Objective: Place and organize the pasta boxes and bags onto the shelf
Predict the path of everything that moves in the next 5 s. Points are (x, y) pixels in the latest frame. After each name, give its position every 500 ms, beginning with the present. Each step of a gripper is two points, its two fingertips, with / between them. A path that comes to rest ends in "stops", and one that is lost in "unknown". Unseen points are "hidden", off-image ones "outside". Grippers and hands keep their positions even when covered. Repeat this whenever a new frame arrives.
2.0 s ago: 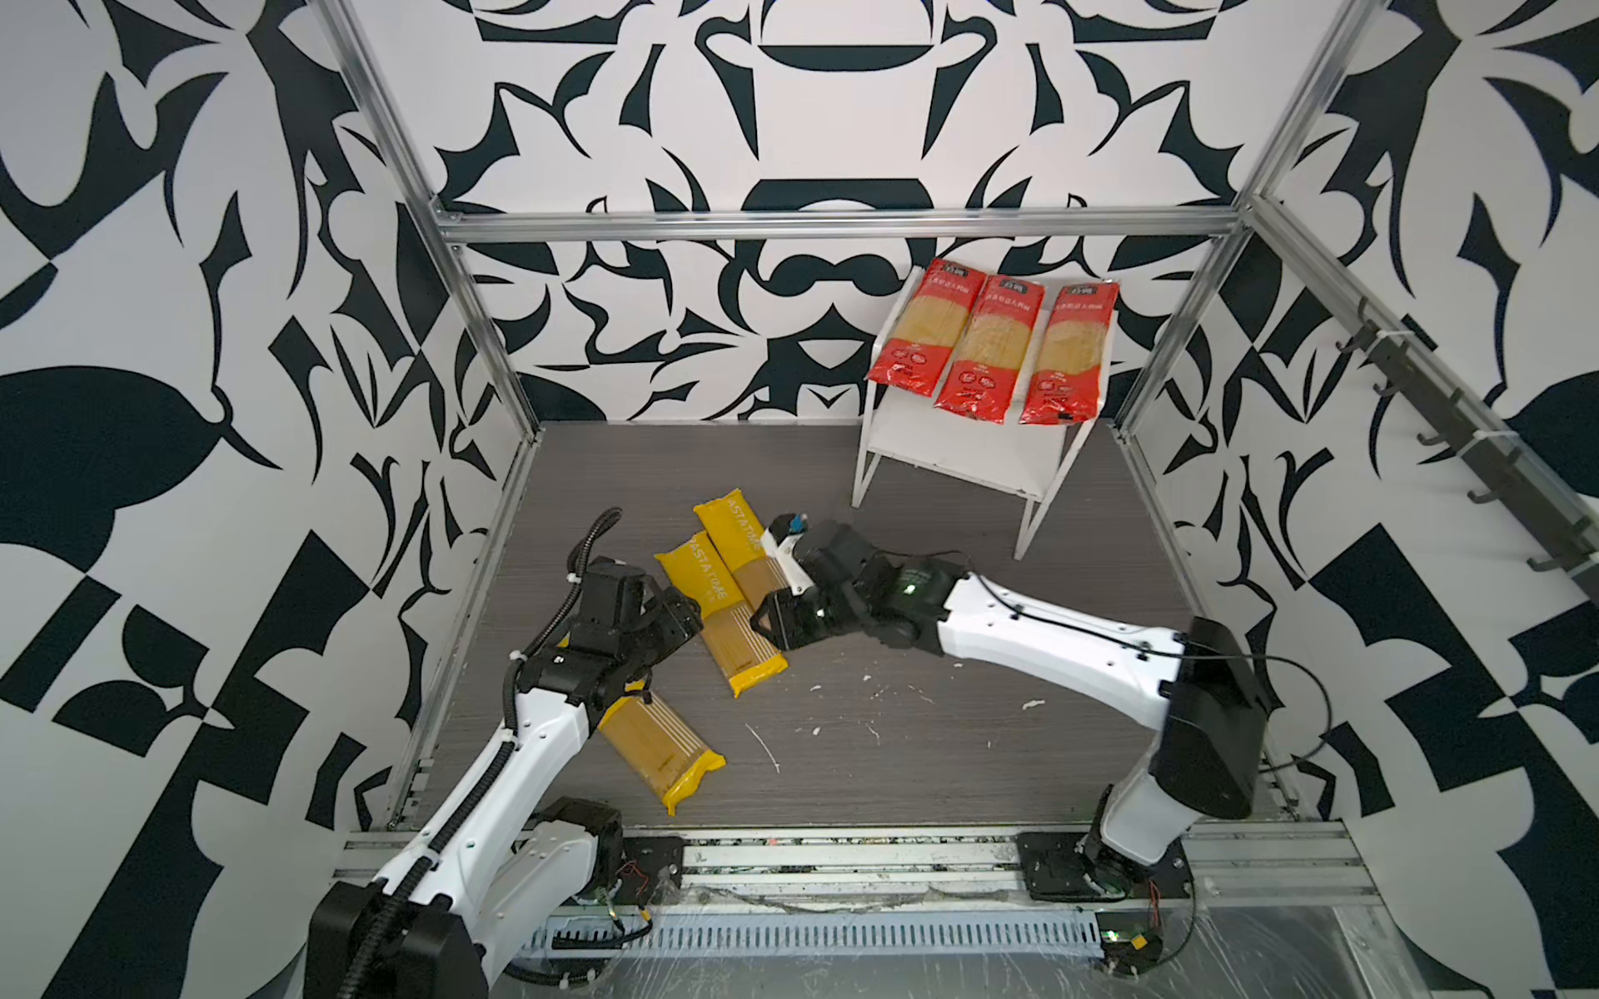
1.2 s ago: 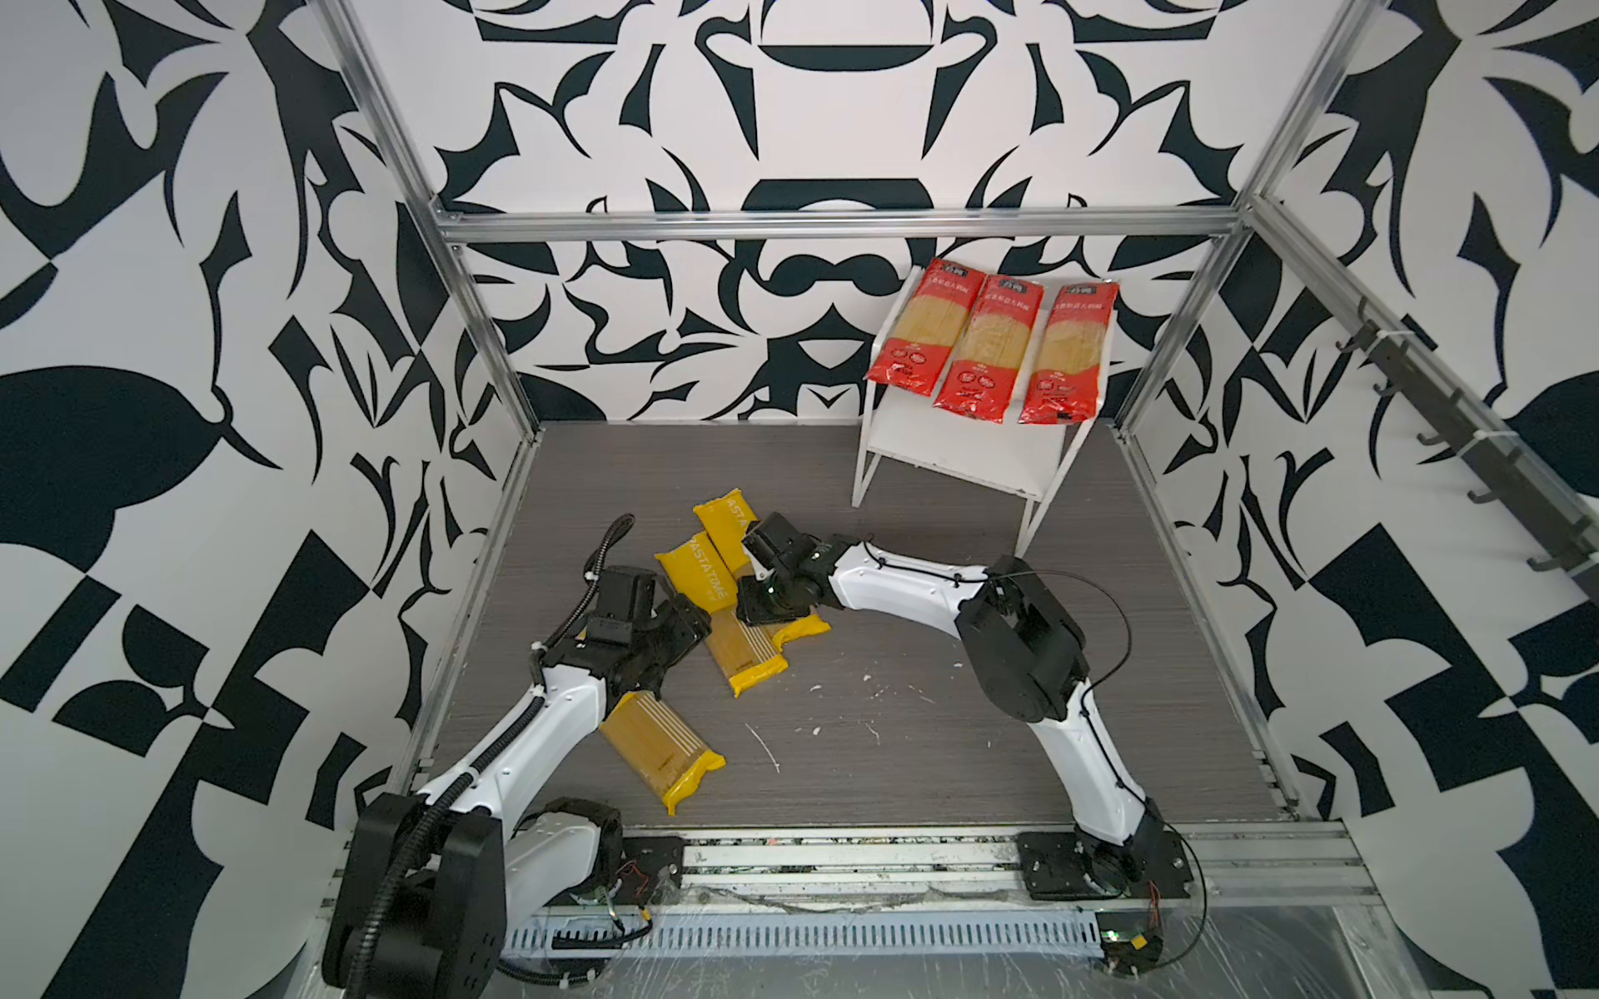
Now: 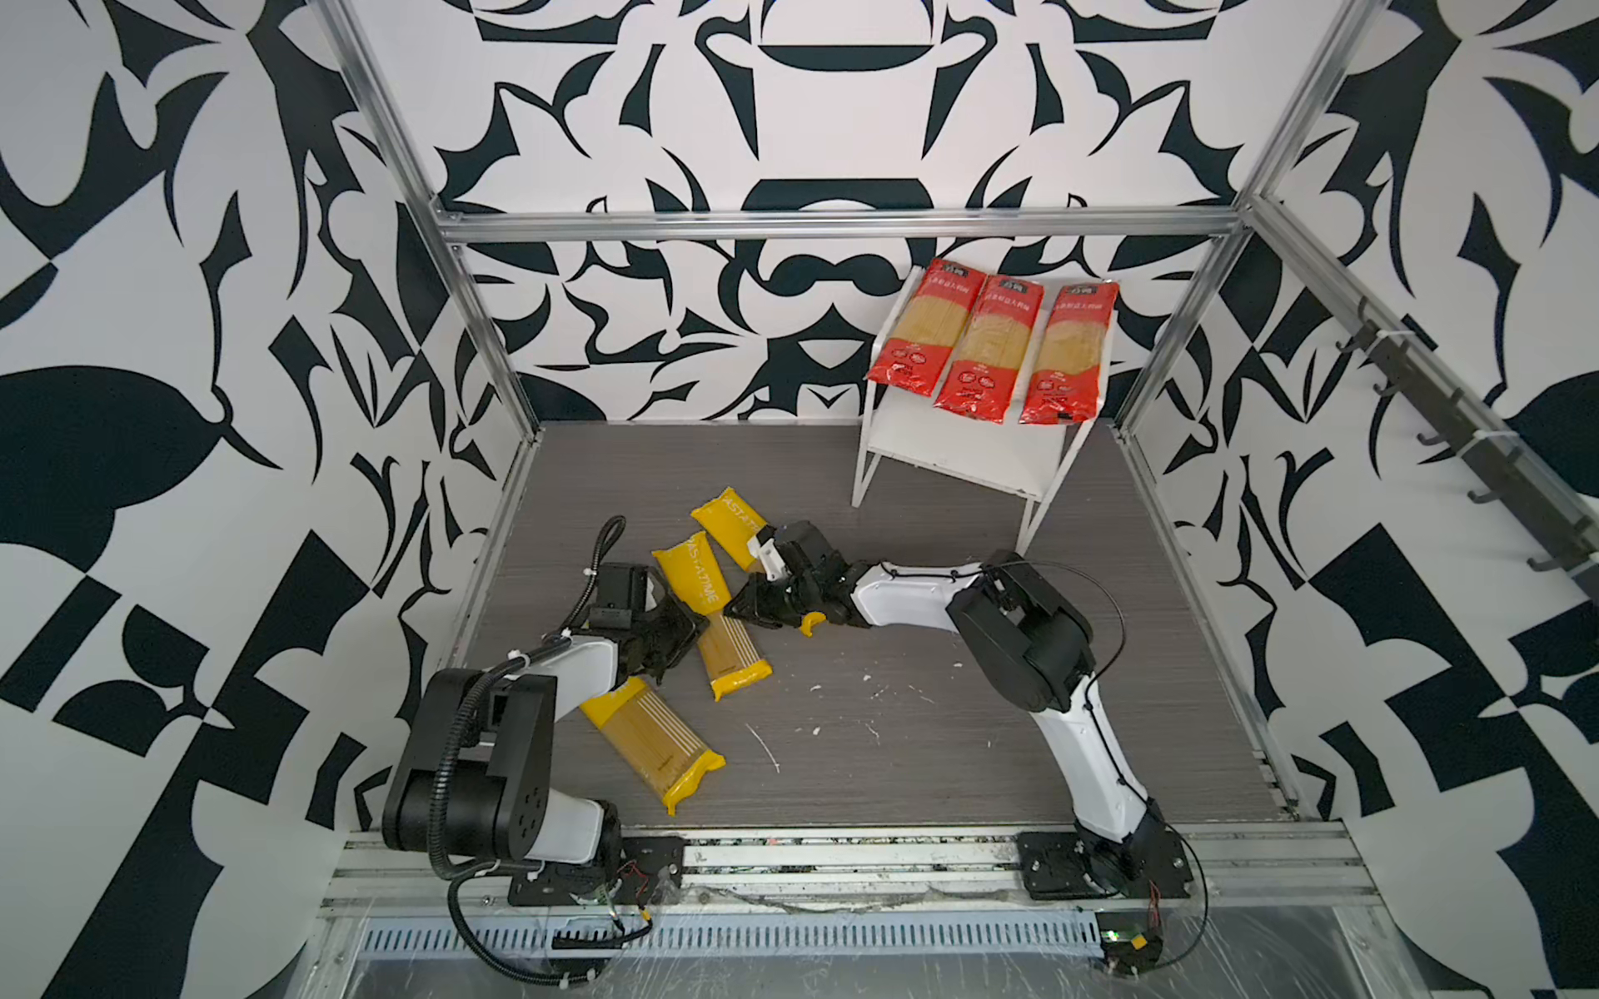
yellow spaghetti bag: (715, 614) (722, 629) (733, 617) (727, 604) (725, 604) (732, 602) (749, 599) (792, 595) (832, 582) (884, 564) (908, 539)
robot's left gripper: (701, 634)/(710, 623) (680, 642)/(695, 612) (687, 607)/(697, 568) (706, 585)/(709, 542) (716, 564)/(713, 535) (718, 556)/(717, 544) (739, 550)/(739, 542) (787, 548)/(789, 541) (812, 534)/(815, 520) (811, 531)/(815, 508) (797, 551)/(802, 528)
robot's right gripper: (724, 617)/(729, 618) (733, 625)/(735, 626) (741, 607)/(742, 607) (732, 579)/(732, 579) (734, 593)/(735, 593) (741, 599)/(742, 600) (767, 616)/(787, 631) (797, 654)/(808, 658) (833, 639)/(837, 641) (895, 609)/(899, 612) (908, 590)/(912, 593)

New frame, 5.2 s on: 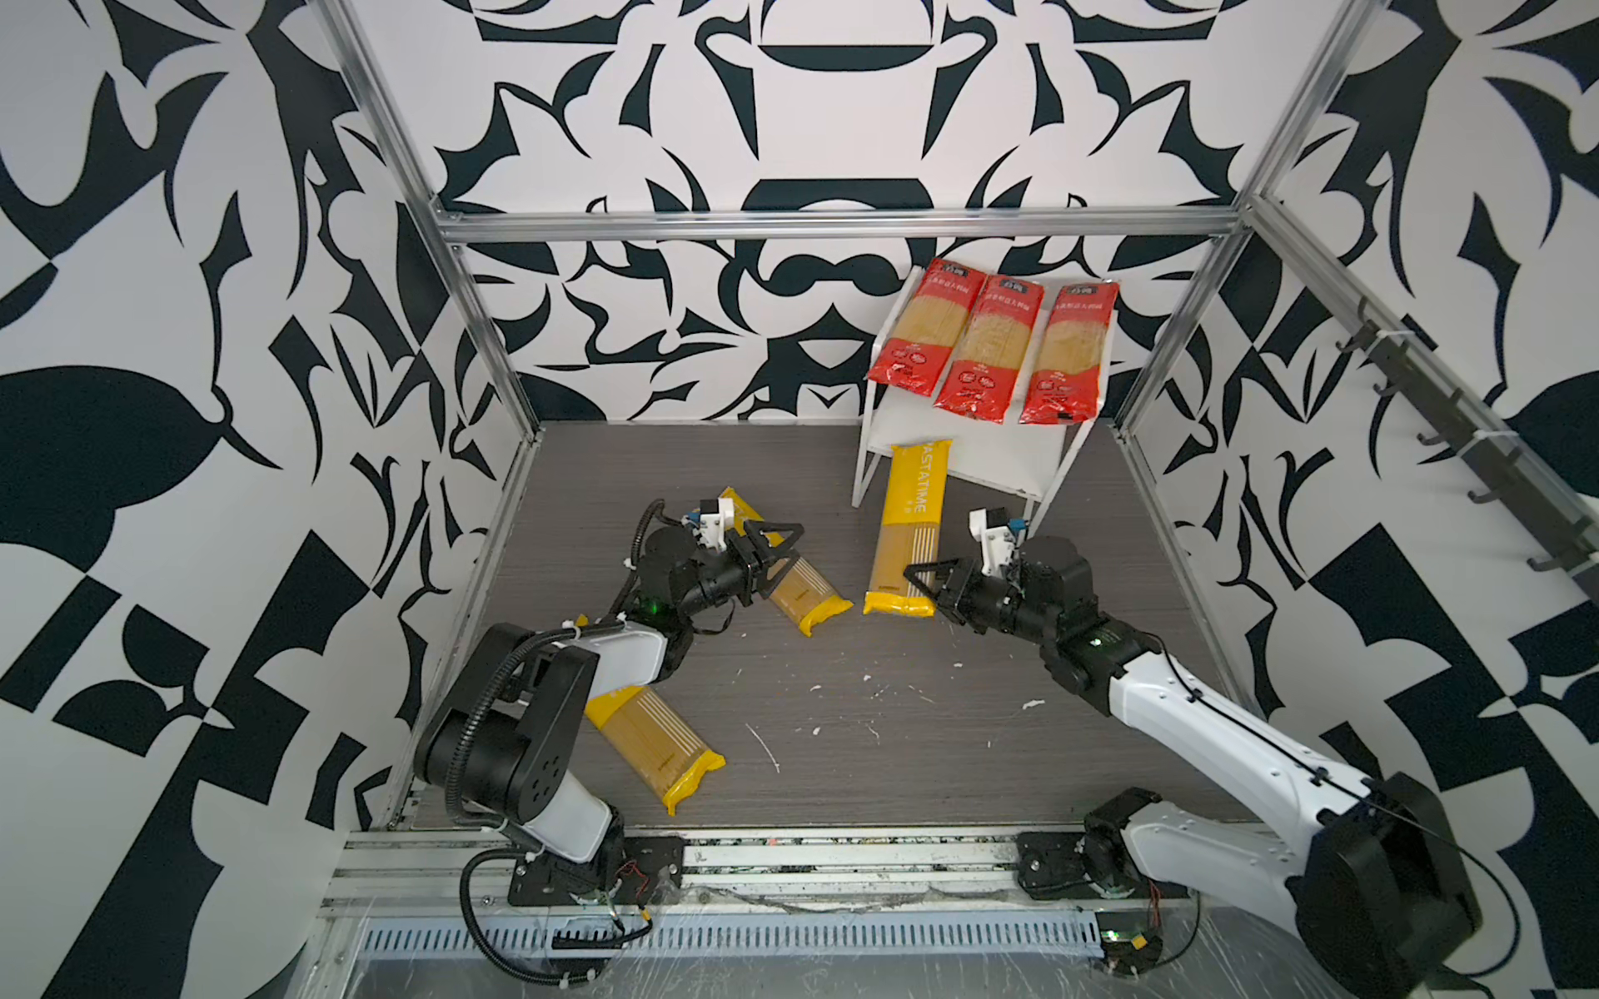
yellow spaghetti bag: (909, 527) (914, 482) (917, 437) (922, 442) (924, 442) (922, 422) stops
robot's left gripper: (797, 552)/(801, 528) (797, 554)/(802, 529) (828, 545)/(839, 513) (878, 519)/(888, 492) (903, 495)/(908, 484) (902, 471)/(905, 463) (895, 460)/(901, 446) (847, 520)/(866, 497) (726, 586)/(760, 565) (703, 606)/(736, 581) (685, 609)/(714, 581)
robot's right gripper: (907, 573)/(910, 576) (909, 522)/(913, 525) (903, 470)/(907, 481) (918, 488)/(925, 507) (930, 522)/(939, 541) (937, 550)/(947, 569) (937, 554)/(947, 573) (884, 607)/(903, 619) (806, 601)/(832, 602) (792, 601)/(816, 598) (769, 695)/(791, 688)

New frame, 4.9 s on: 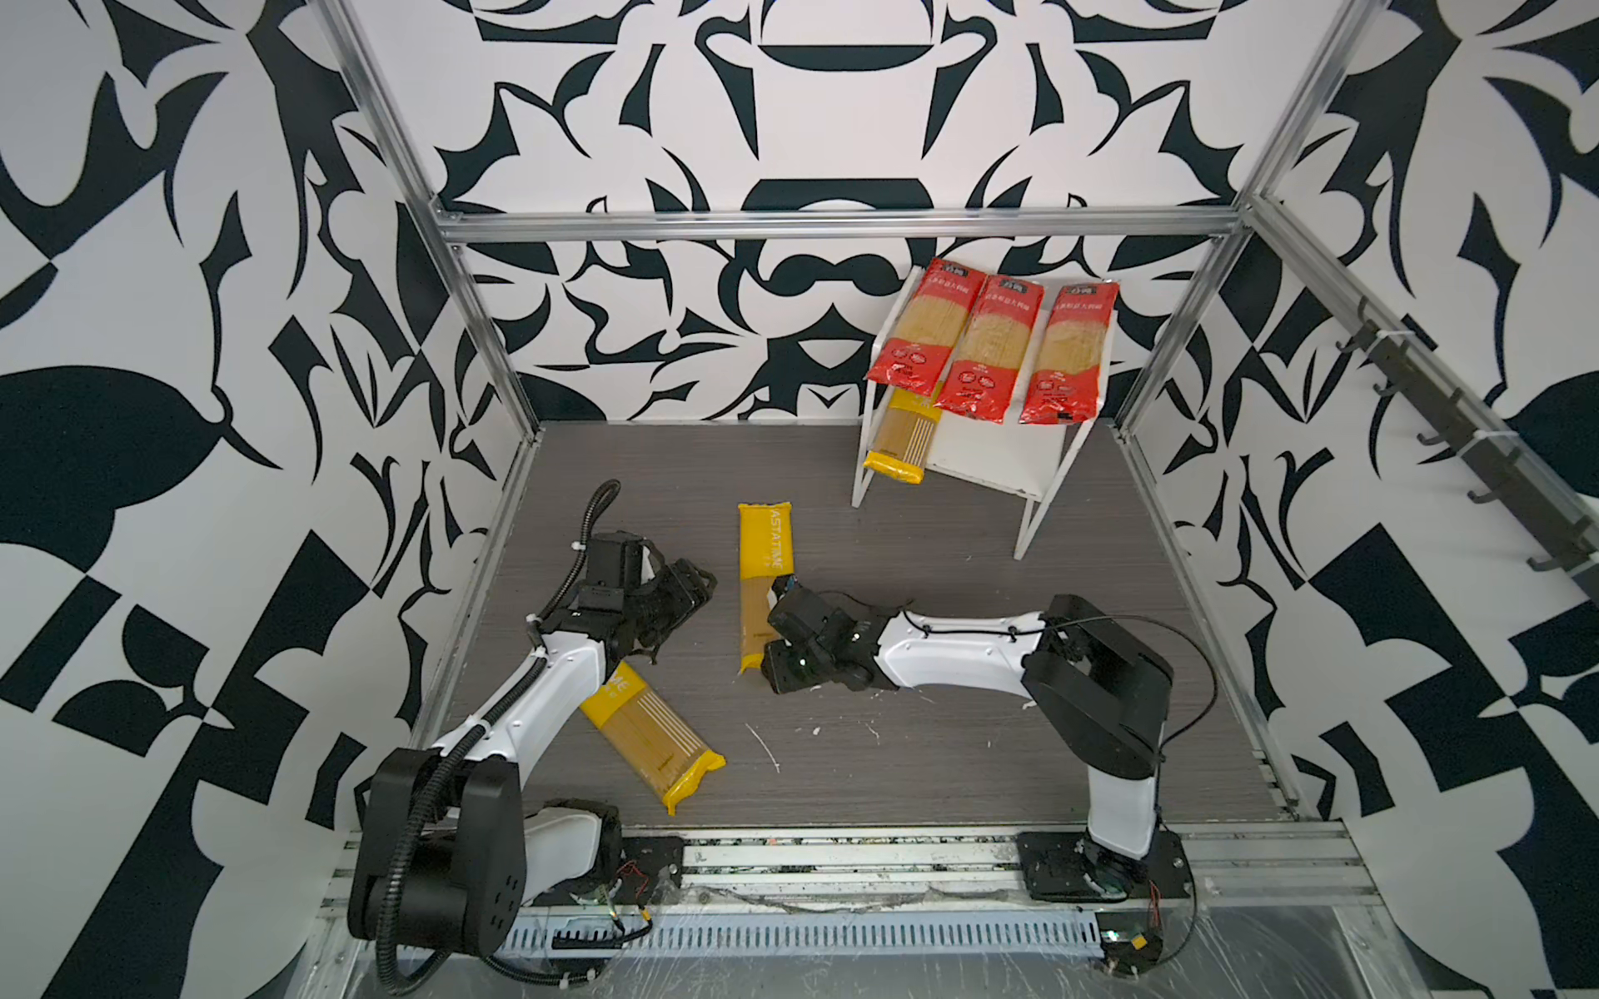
yellow spaghetti bag: (767, 587) (767, 589) (767, 589) (763, 588) (772, 596) (823, 608) (847, 627) (772, 684) stops
robot's left gripper: (685, 608)/(715, 580) (702, 622)/(730, 595) (727, 620)/(751, 598) (740, 613)/(754, 597) (740, 612)/(754, 598) (737, 605)/(751, 590) (731, 611)/(746, 596) (711, 614)/(726, 598) (716, 646)/(746, 623) (715, 667)/(746, 638) (733, 659)/(754, 639)
robot's right gripper: (765, 671)/(788, 665) (801, 616)/(822, 620) (780, 597)/(801, 607) (768, 593)/(777, 599) (773, 596)/(774, 597) (824, 613)/(825, 613) (845, 617)/(846, 616) (751, 664)/(763, 658) (801, 677)/(827, 671) (781, 699)/(812, 688) (786, 695)/(815, 691)

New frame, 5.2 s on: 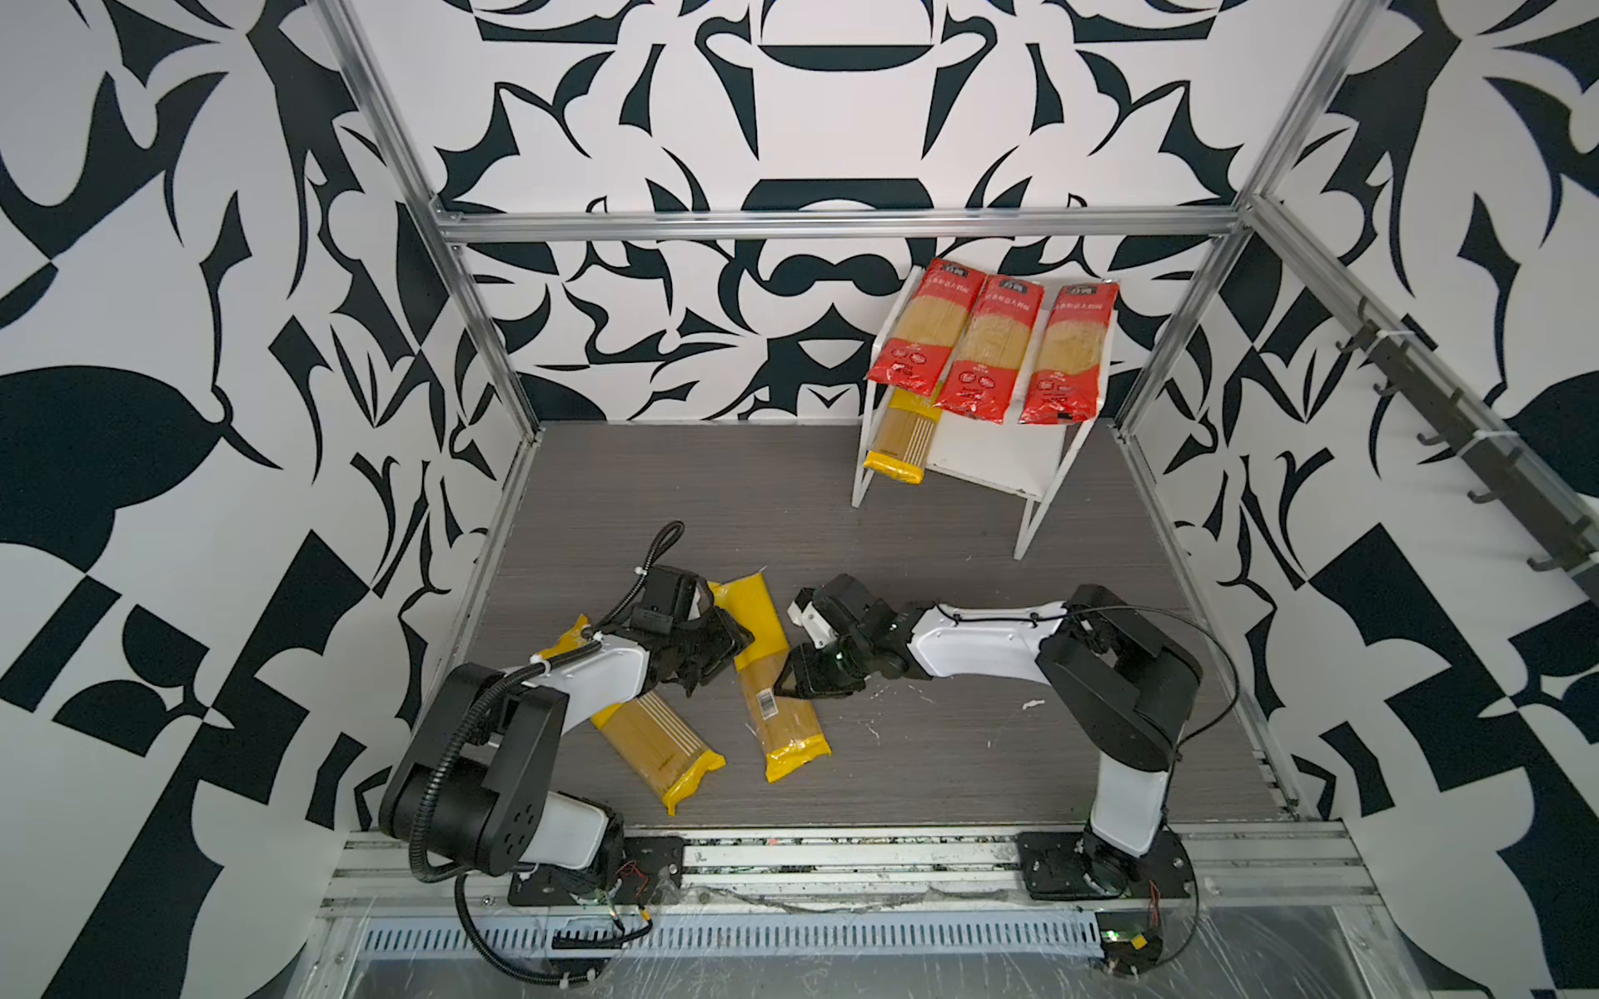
yellow spaghetti bag: (770, 674) (767, 674) (781, 645) (776, 619) (761, 611) (744, 601) (731, 569) (741, 570) (753, 573) (780, 579) (840, 596)
robot's left gripper: (735, 657)/(754, 639) (715, 640)/(739, 612) (711, 610)/(727, 568) (750, 603)/(763, 565) (761, 578)/(766, 566) (740, 575)/(747, 566) (718, 541)/(727, 534) (732, 542)/(741, 534) (734, 545)/(744, 537) (701, 501)/(723, 473) (734, 578)/(752, 540)
robot's right gripper: (777, 694)/(798, 693) (782, 690)/(788, 690) (800, 658)/(803, 659) (778, 618)/(779, 620) (769, 620)/(776, 627) (789, 627)/(816, 630) (747, 695)/(789, 651) (723, 640)/(758, 602) (749, 606)/(756, 599) (786, 598)/(795, 591) (857, 618)/(866, 618)

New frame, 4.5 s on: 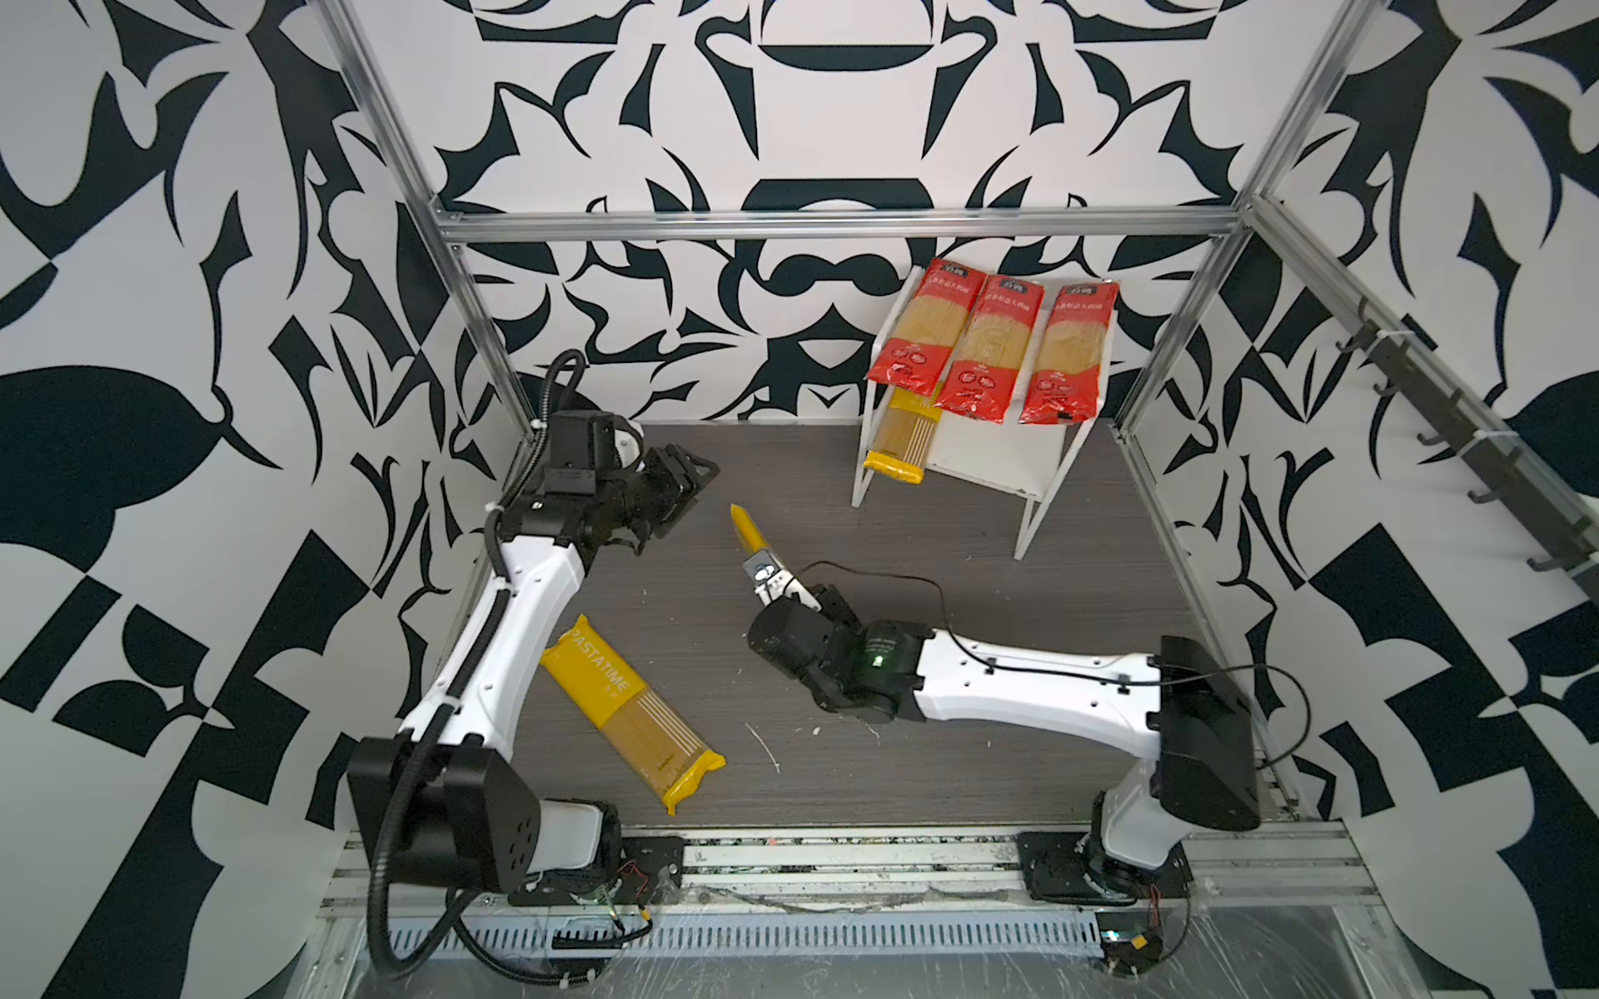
yellow spaghetti bag: (914, 412) (914, 412) (914, 412) (914, 412) (914, 412) (914, 412) (915, 412) (916, 410) (935, 400) (942, 396) (946, 393)
yellow spaghetti bag: (782, 579) (844, 597) (804, 574) (796, 572) (790, 571) (815, 567) (830, 562) (882, 556) (925, 532) (928, 520) (970, 498)
robot's left gripper: (698, 500)/(721, 471) (740, 580)/(757, 540) (802, 600)/(816, 558) (801, 575)/(805, 561) (790, 577)/(795, 566) (825, 573)/(830, 564) (833, 570)/(844, 554) (811, 555)/(823, 536) (794, 572)/(806, 552) (826, 570)/(844, 548) (864, 532)/(884, 508)
robot's right gripper: (789, 597)/(798, 591) (859, 618)/(867, 618) (830, 609)/(836, 611) (821, 612)/(826, 615) (850, 585)/(861, 595) (814, 611)/(828, 621) (826, 611)/(829, 614) (876, 597)/(878, 601) (921, 565)/(923, 570) (921, 560)/(922, 564) (971, 525)/(974, 528)

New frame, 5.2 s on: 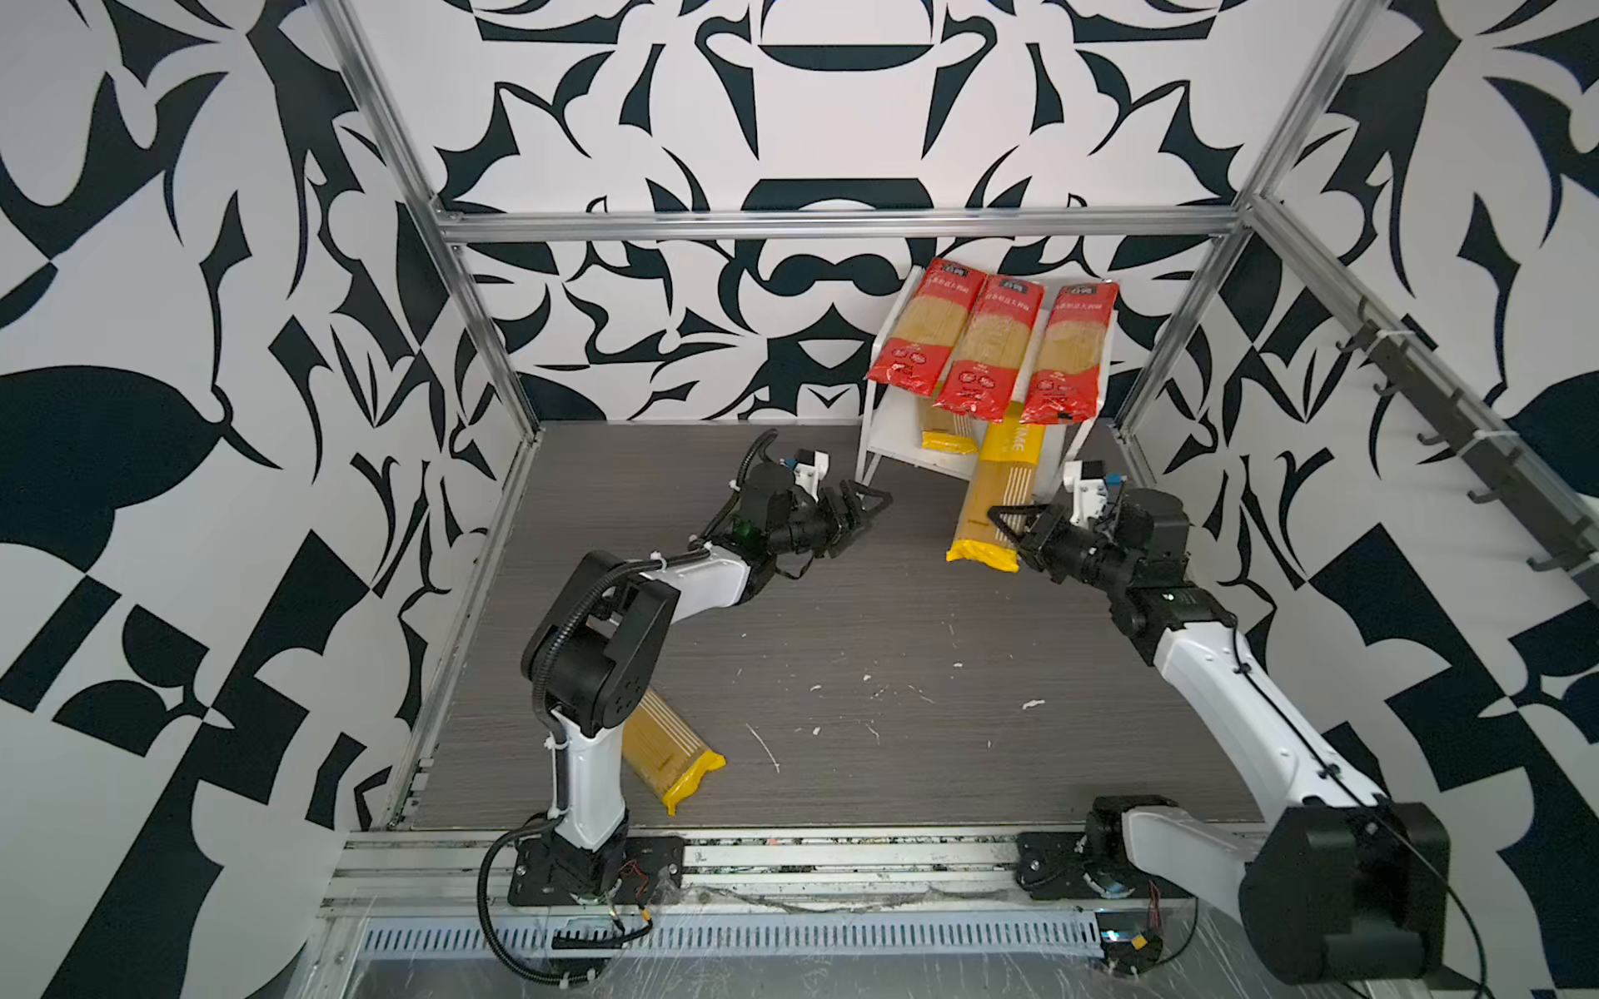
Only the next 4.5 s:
yellow spaghetti bag: (947, 392) (941, 392) (919, 389) stops
yellow spaghetti bag: (999, 485) (987, 476) (952, 473) (954, 467) (959, 473) (961, 468) (961, 446) stops
robot's left gripper: (871, 523)/(891, 499) (876, 513)/(896, 488) (874, 494)/(893, 467) (887, 517)/(903, 493) (921, 543)/(930, 525) (929, 529)/(938, 512) (814, 489)/(827, 466) (812, 433)/(830, 407) (837, 412)/(849, 394) (854, 414)/(858, 408)
robot's right gripper: (989, 514)/(992, 519) (976, 512)/(979, 517) (936, 512)/(939, 517) (948, 486)/(953, 500) (960, 517)/(966, 535) (964, 526)/(965, 527) (961, 495)/(961, 496) (961, 478)/(961, 479) stops

